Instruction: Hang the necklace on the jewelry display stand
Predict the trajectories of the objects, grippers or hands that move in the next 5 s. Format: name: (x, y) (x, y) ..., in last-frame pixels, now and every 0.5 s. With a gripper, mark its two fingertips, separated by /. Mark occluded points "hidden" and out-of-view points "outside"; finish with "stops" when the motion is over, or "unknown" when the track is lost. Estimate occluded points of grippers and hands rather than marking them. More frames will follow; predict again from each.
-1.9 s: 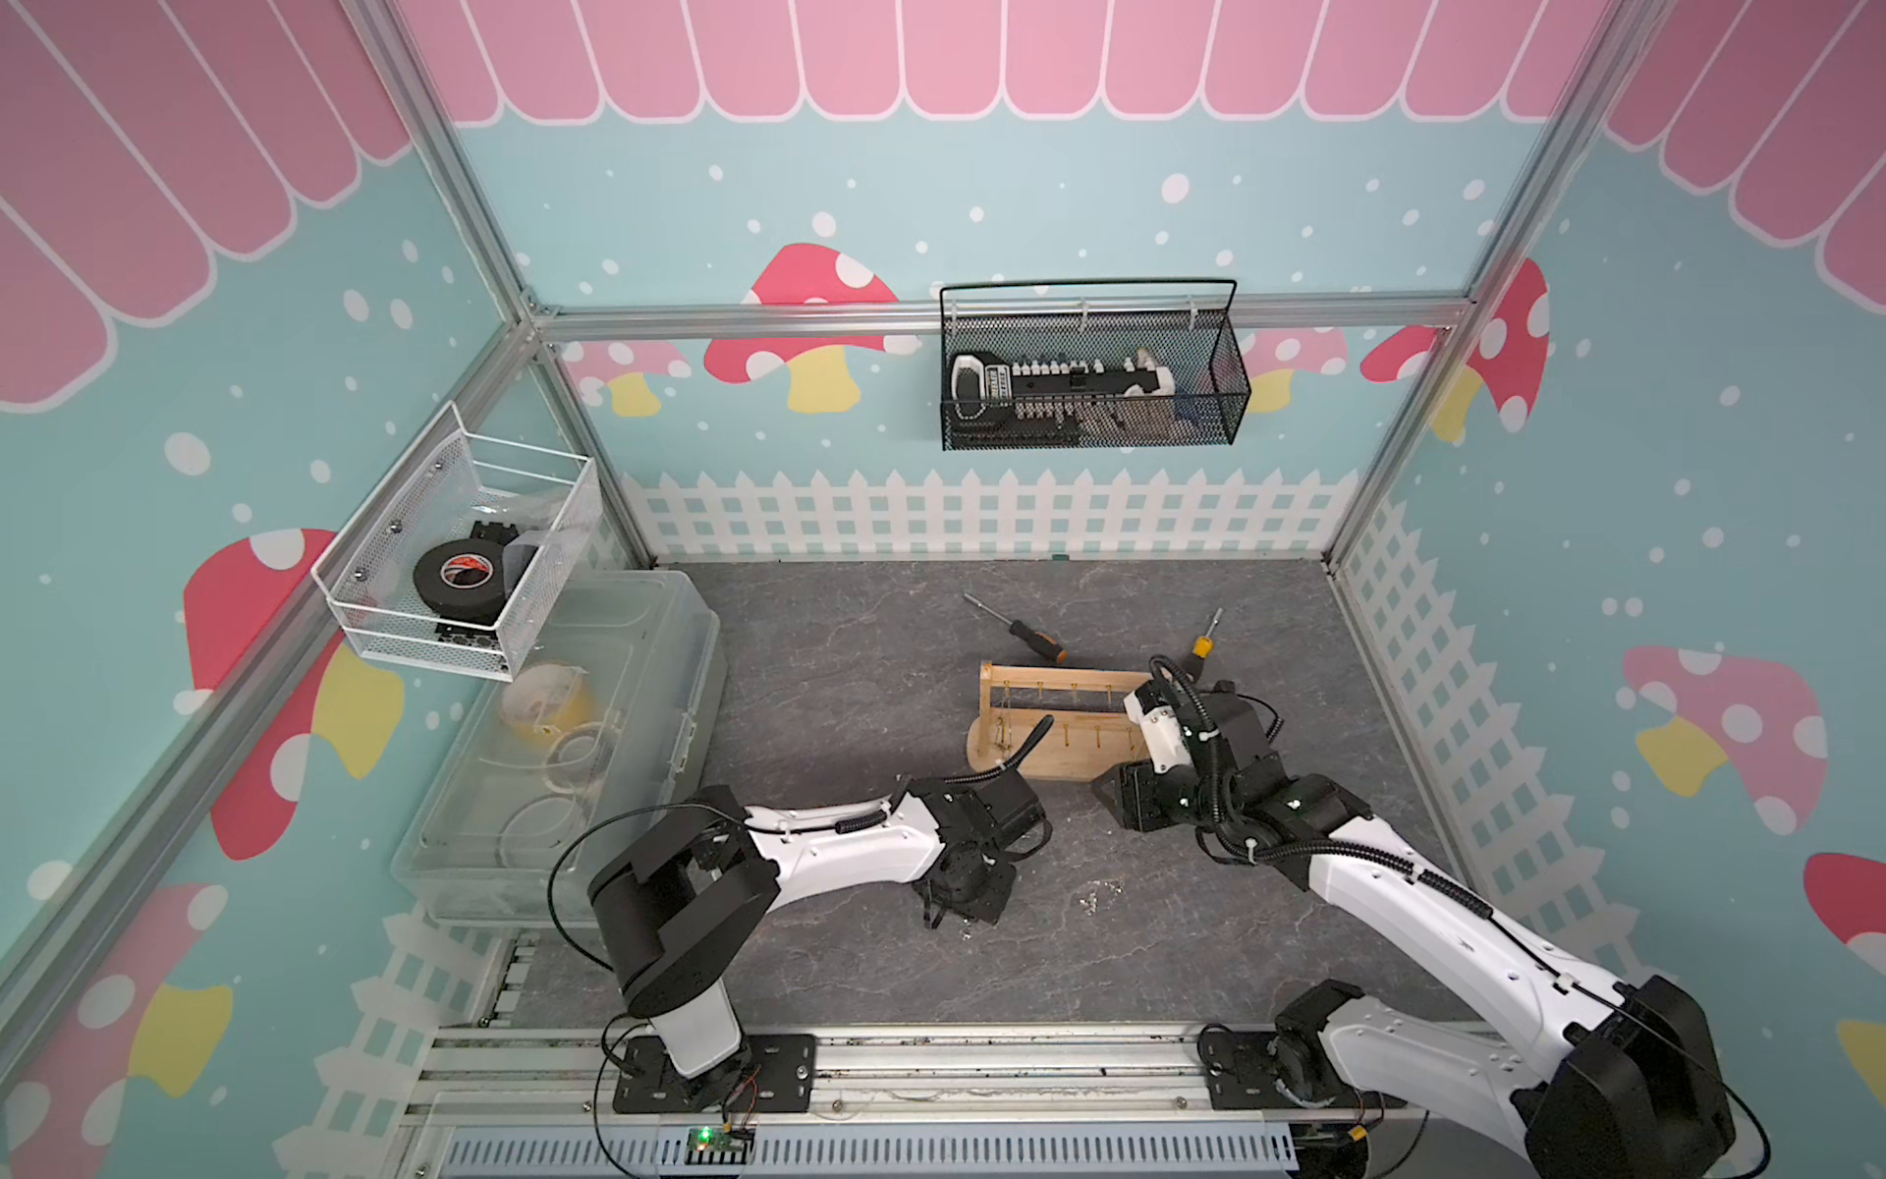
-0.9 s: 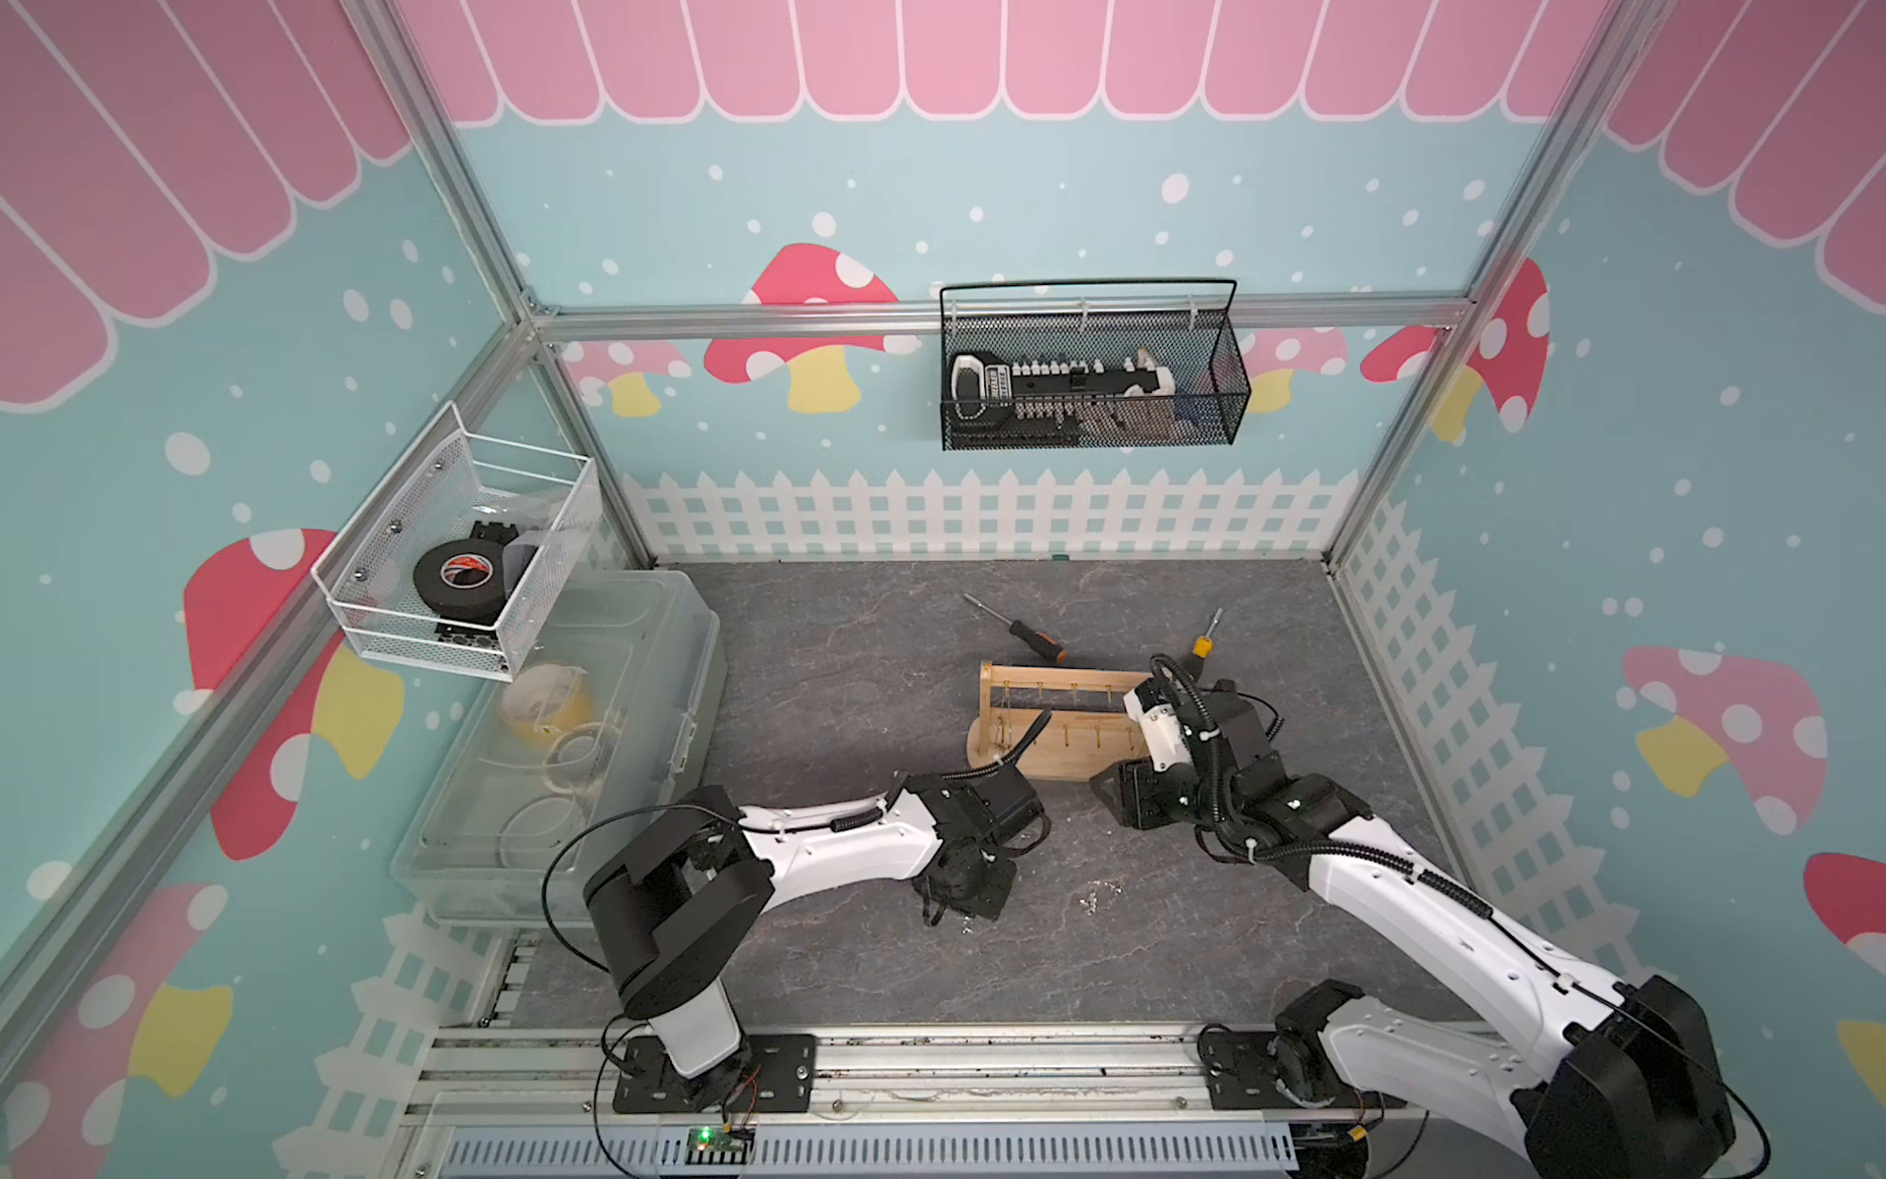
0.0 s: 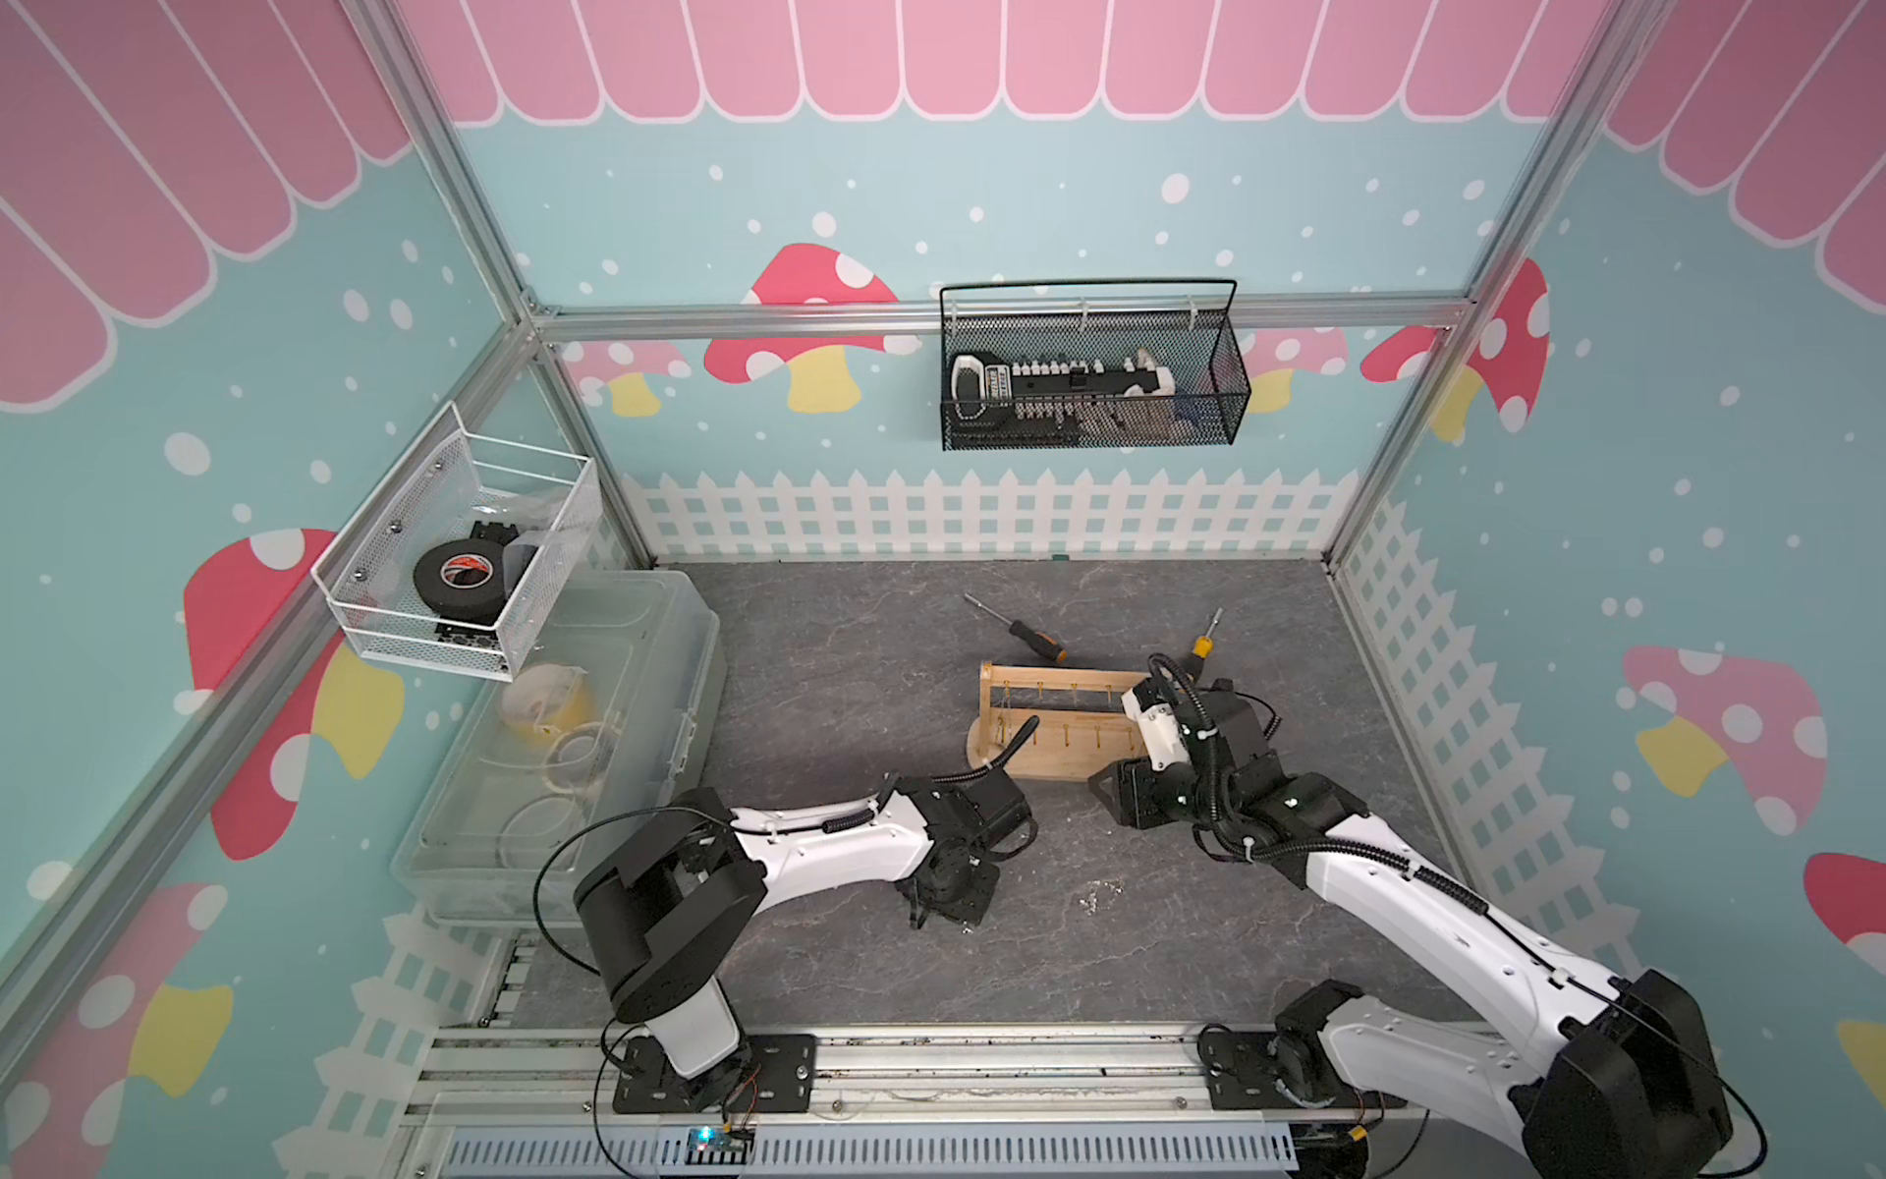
thin chain necklace: (970, 917) (970, 917) (970, 917) (970, 917) (970, 917) (970, 917) (970, 917) (968, 913) (966, 907) (967, 880) (982, 832)
robot's left gripper: (952, 903)/(962, 907) (958, 906)/(958, 906) (960, 896)/(960, 896) (957, 893)/(958, 894) (947, 889)/(963, 895) (951, 896)/(962, 901) (961, 900)/(961, 900) (958, 898)/(958, 898) (958, 888)/(959, 888) (969, 848)/(970, 848) (979, 782)/(979, 783)
robot's right gripper: (1091, 783)/(1125, 775) (1091, 782)/(1125, 775) (1091, 782)/(1125, 775) (1090, 782)/(1125, 775) (1085, 788)/(1118, 779) (1086, 787)/(1119, 778) (1087, 786)/(1120, 777) (1087, 786)/(1121, 777) (1084, 789)/(1117, 779) (1062, 816)/(1087, 798) (1032, 824)/(1052, 793)

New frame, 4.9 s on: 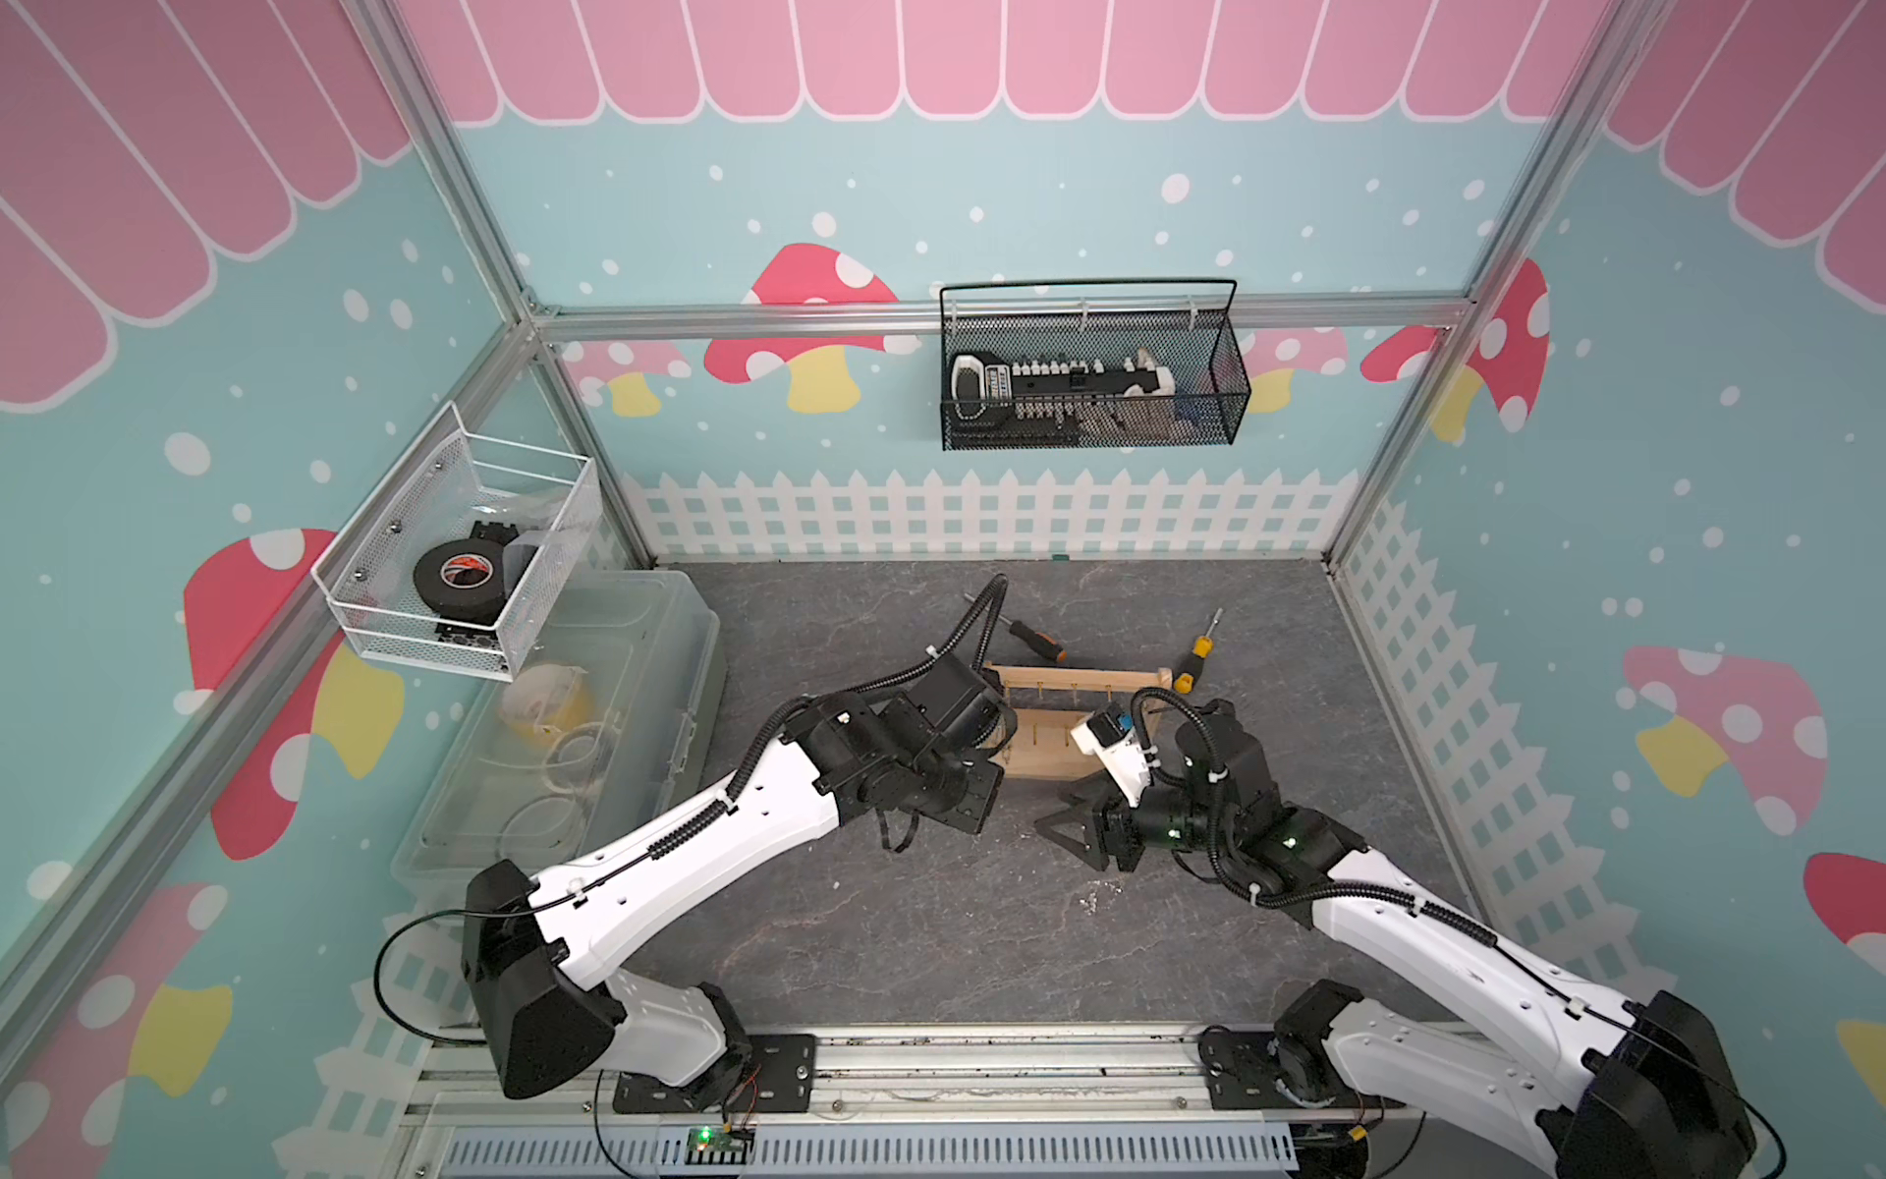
thin chain necklace: (978, 837) (997, 812) (1008, 802) (1005, 801) (1001, 800) (996, 799) (984, 799) (981, 799) (981, 824) stops
robot's left gripper: (976, 795)/(976, 795) (991, 762)/(991, 762) (1001, 761)/(1002, 762) (1000, 759)/(1000, 759) (996, 755)/(997, 755) (993, 751)/(993, 751) (986, 744)/(987, 744) (983, 738)/(983, 738) (991, 745)/(992, 745) (991, 744)/(991, 744) (935, 839)/(954, 843)
robot's right gripper: (1037, 825)/(1058, 797) (1011, 807)/(1024, 769) (985, 794)/(989, 765) (983, 791)/(985, 775) (980, 784)/(981, 775) (979, 779)/(979, 775) (978, 775)/(979, 774) (979, 778)/(980, 777) (978, 775)/(979, 771) (976, 772)/(977, 769) (1036, 757)/(1040, 752)

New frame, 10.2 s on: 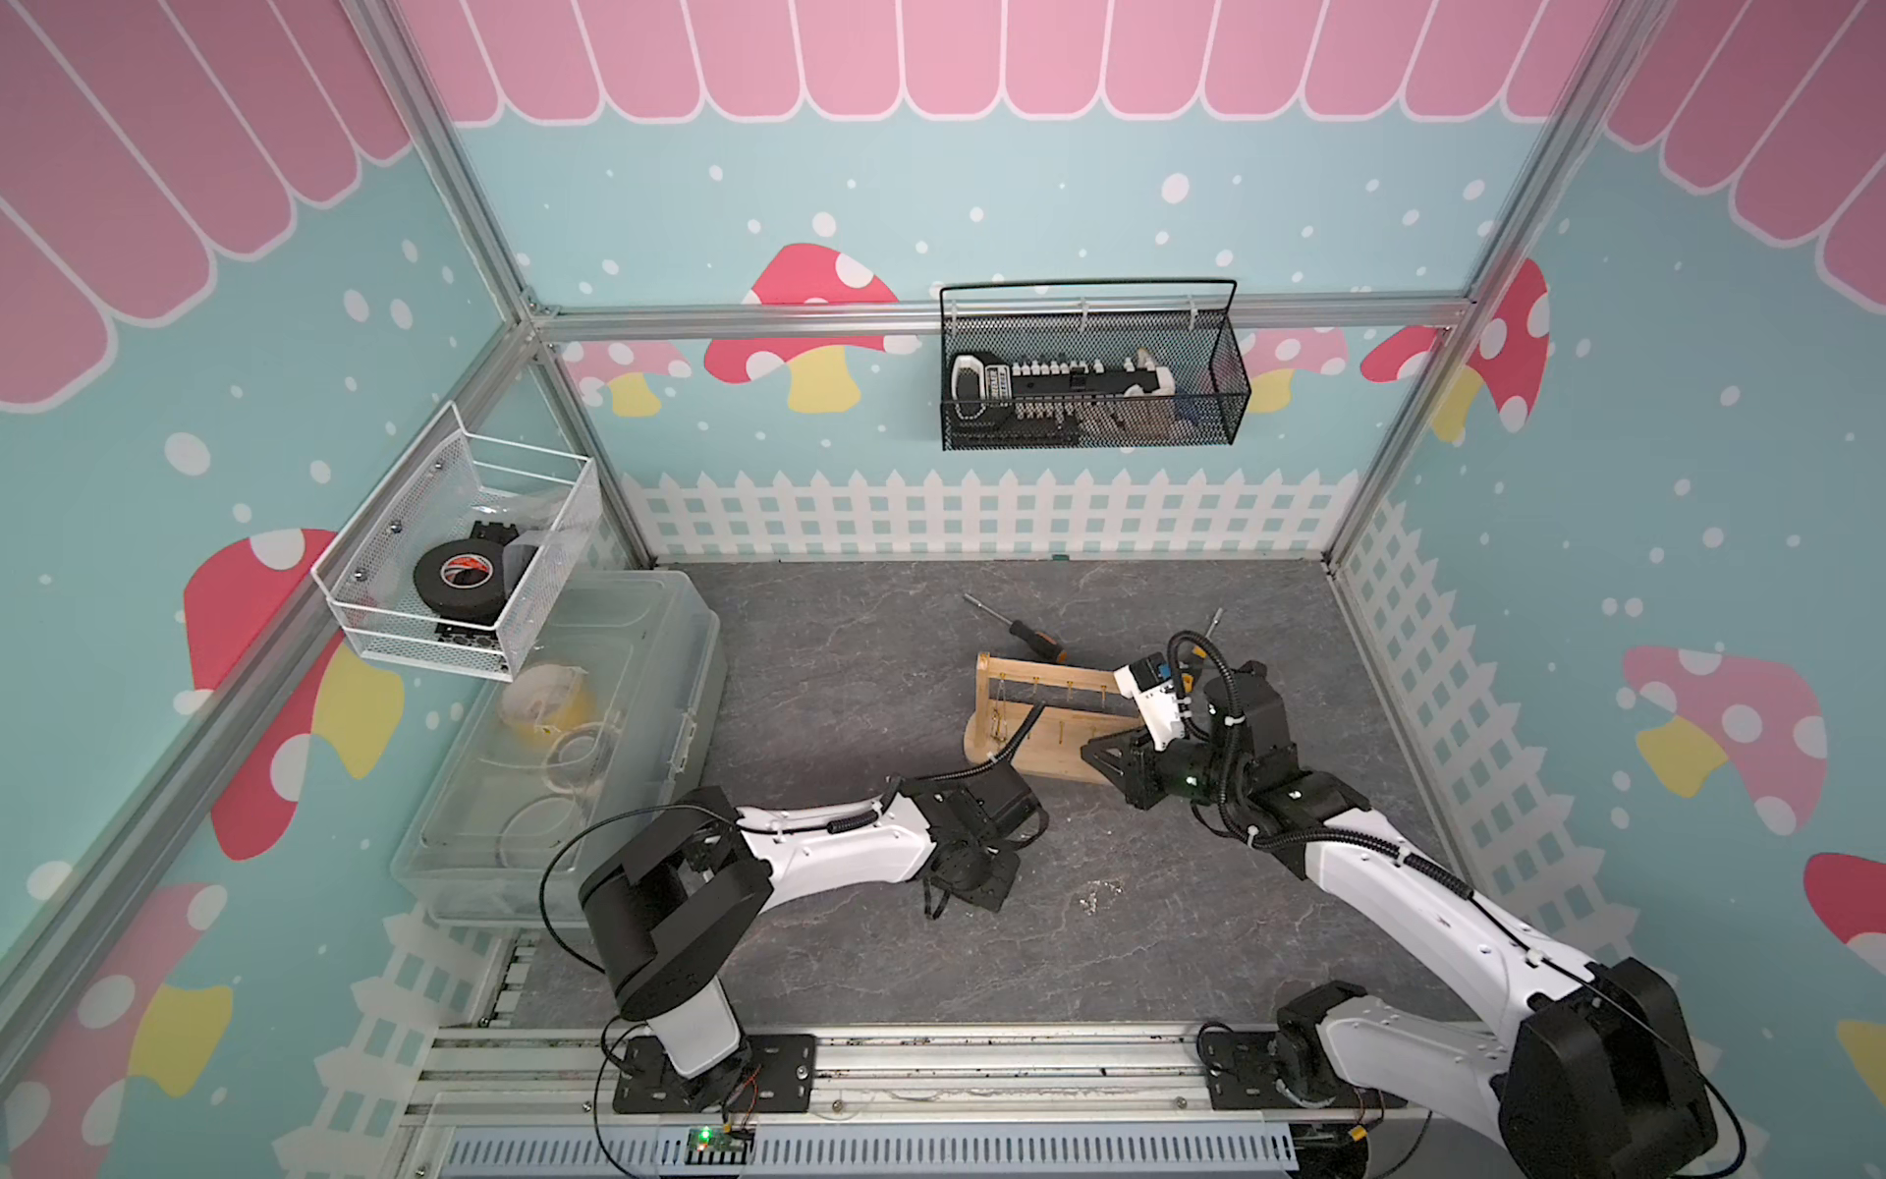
robot's left gripper: (986, 883)/(986, 884) (980, 873)/(981, 873) (970, 878)/(986, 885) (970, 886)/(985, 893) (976, 901)/(984, 904) (978, 905)/(979, 905) (971, 902)/(971, 903) (969, 890)/(970, 890) (969, 884)/(969, 884) (976, 860)/(976, 860) (987, 816)/(988, 816)
robot's right gripper: (1082, 751)/(1089, 747) (1079, 754)/(1086, 751) (1076, 757)/(1082, 753) (1075, 756)/(1082, 753) (1076, 755)/(1083, 752) (1078, 755)/(1084, 752) (1079, 754)/(1085, 750) (1078, 753)/(1085, 749) (1077, 754)/(1084, 751) (1068, 759)/(1076, 755) (1045, 779)/(1055, 769)

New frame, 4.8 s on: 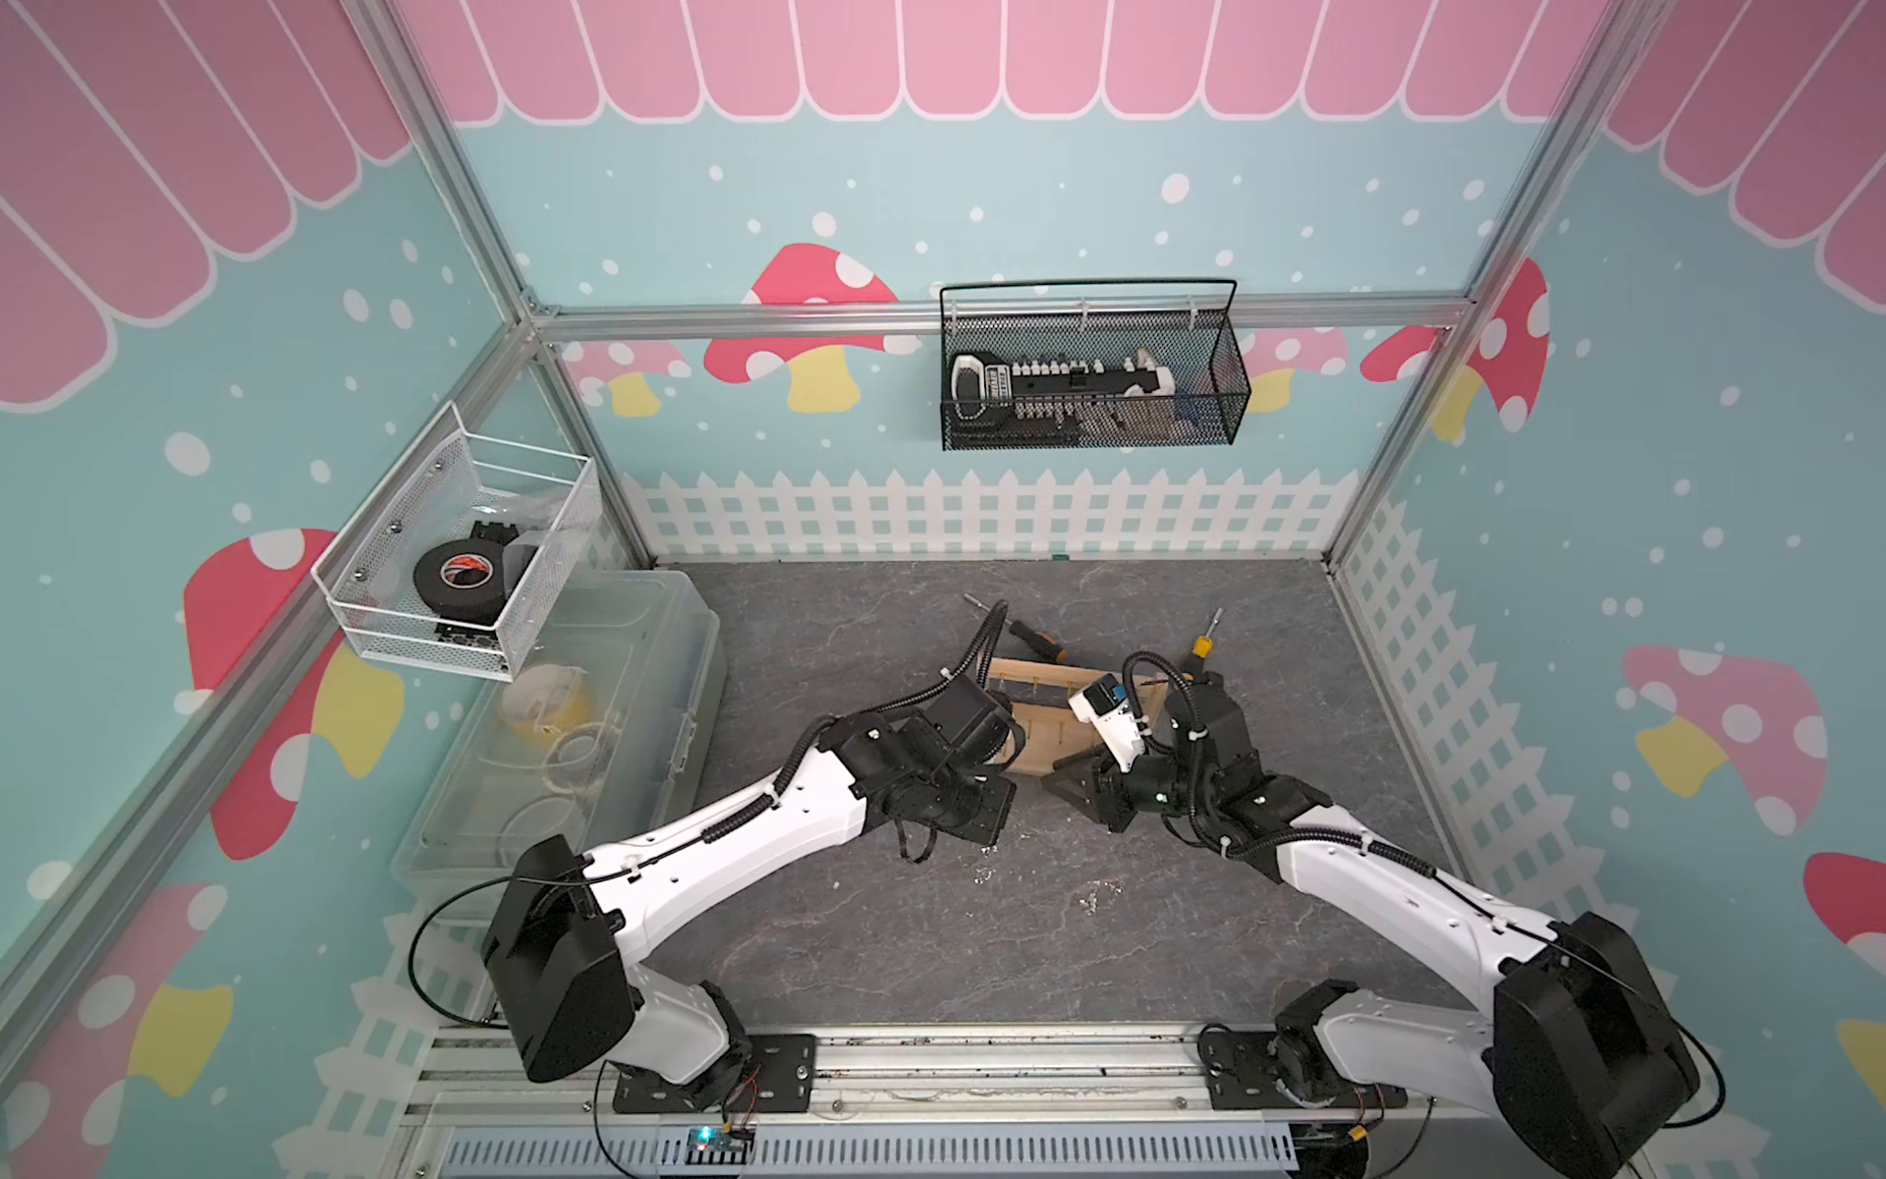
thin chain necklace: (984, 872) hidden hidden hidden hidden hidden hidden hidden hidden hidden (993, 828)
robot's left gripper: (993, 815)/(993, 815) (969, 872)/(984, 878) (970, 871)/(987, 876) (983, 873)/(993, 876) (973, 879)/(984, 883) (975, 880)/(989, 885) (979, 882)/(986, 885) (982, 882)/(982, 882) (977, 879)/(978, 879) (990, 837)/(991, 838) (990, 788)/(991, 788)

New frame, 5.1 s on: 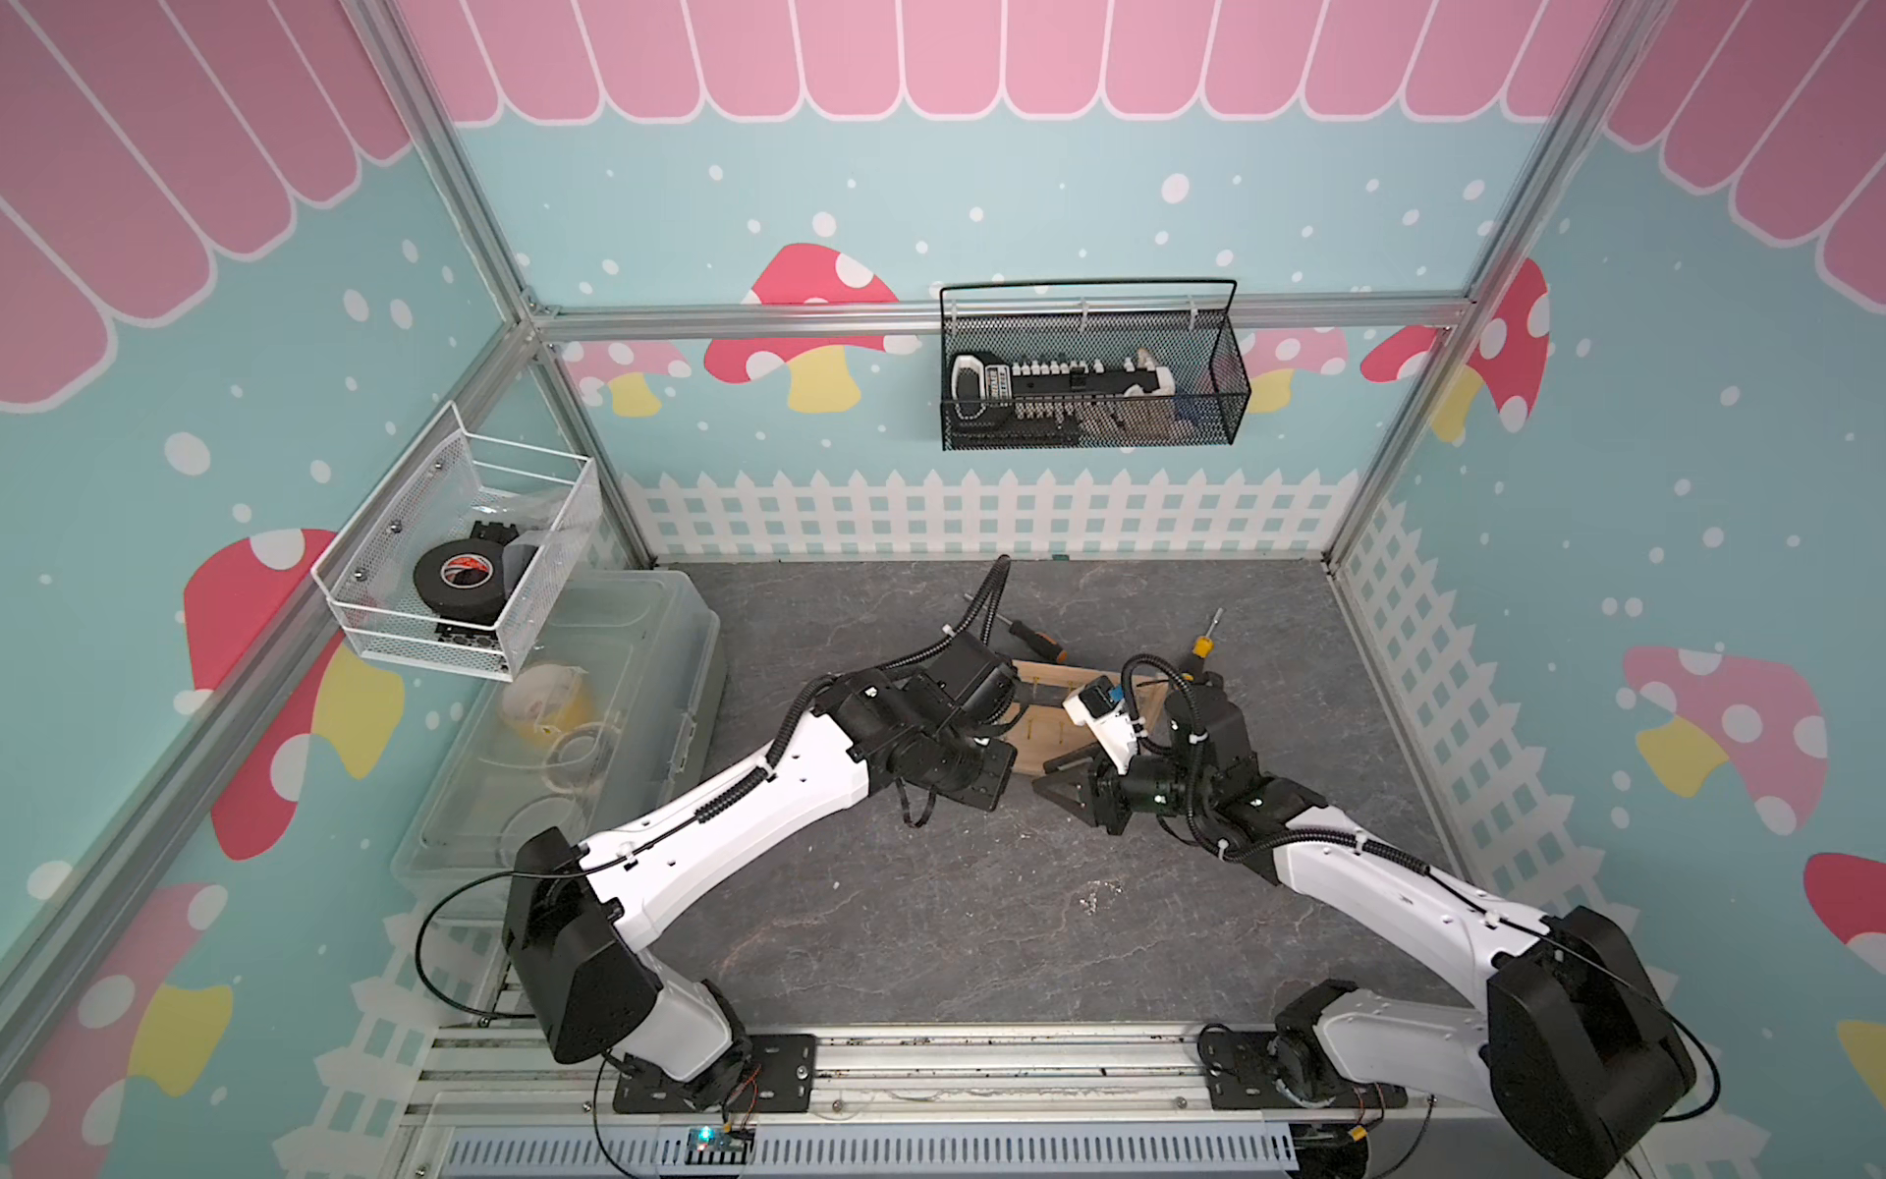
thin chain necklace: (993, 828) (998, 812) (1002, 799) (1002, 799) (1002, 799) (1001, 799) (998, 801) (996, 802) (996, 797) stops
robot's left gripper: (988, 778)/(988, 779) (994, 747)/(994, 747) (997, 752)/(997, 752) (1000, 752)/(1000, 752) (999, 751)/(999, 751) (996, 749)/(996, 749) (993, 746)/(994, 746) (967, 753)/(989, 761) (950, 750)/(981, 760) (975, 753)/(1004, 764) (976, 752)/(1004, 761)
robot's right gripper: (1034, 785)/(1045, 771) (1004, 795)/(1014, 765) (991, 781)/(1000, 751) (982, 781)/(986, 761) (983, 775)/(984, 769) (984, 776)/(985, 770) (984, 777)/(984, 775) (993, 783)/(993, 782) (1000, 774)/(1000, 773) stops

